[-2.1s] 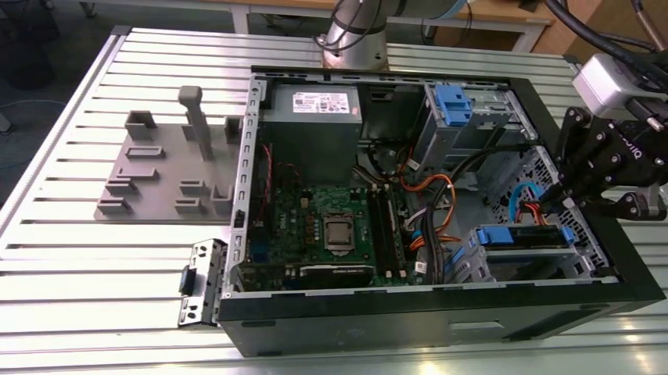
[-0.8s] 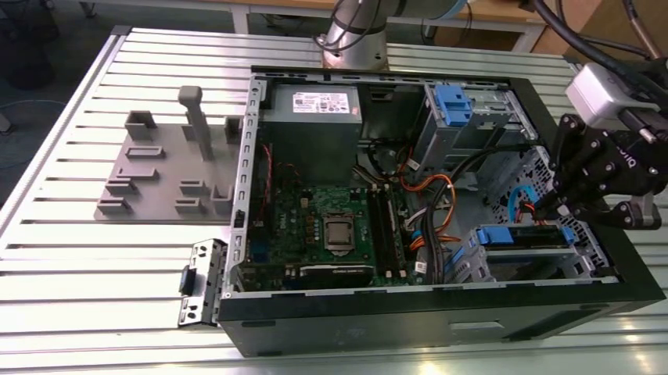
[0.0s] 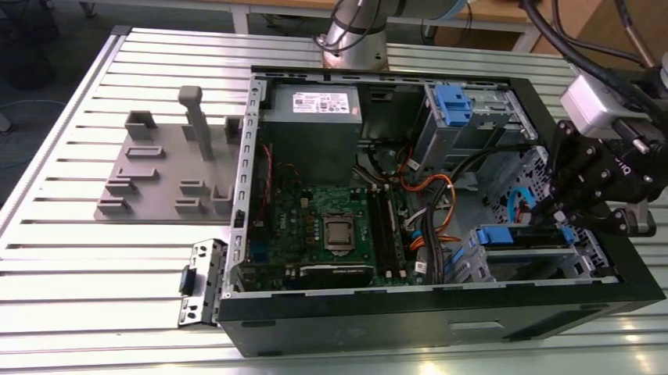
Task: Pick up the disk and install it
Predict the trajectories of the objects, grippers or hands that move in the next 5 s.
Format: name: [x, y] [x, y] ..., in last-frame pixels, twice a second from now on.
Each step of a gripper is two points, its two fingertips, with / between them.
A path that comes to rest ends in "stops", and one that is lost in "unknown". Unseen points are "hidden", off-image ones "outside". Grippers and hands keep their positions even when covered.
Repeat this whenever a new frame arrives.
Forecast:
gripper: [538, 215]/[540, 219] [537, 218]/[539, 223] [536, 221]/[538, 226] [534, 222]/[536, 227] [533, 219]/[535, 224] [534, 222]/[536, 226] stops

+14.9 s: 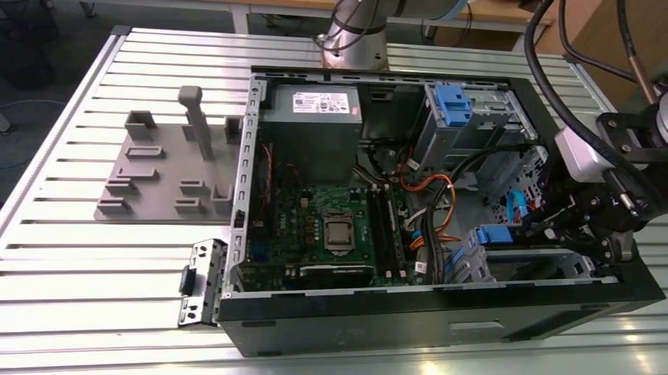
gripper: [530, 225]/[532, 230] [532, 219]/[536, 230] [539, 213]/[543, 224] [537, 218]/[537, 221] [534, 223]/[534, 223] [534, 225]/[534, 225] [537, 223]/[537, 223] [546, 218]/[546, 218] [555, 212]/[555, 213] [561, 207]/[561, 207] [561, 207]/[562, 207]

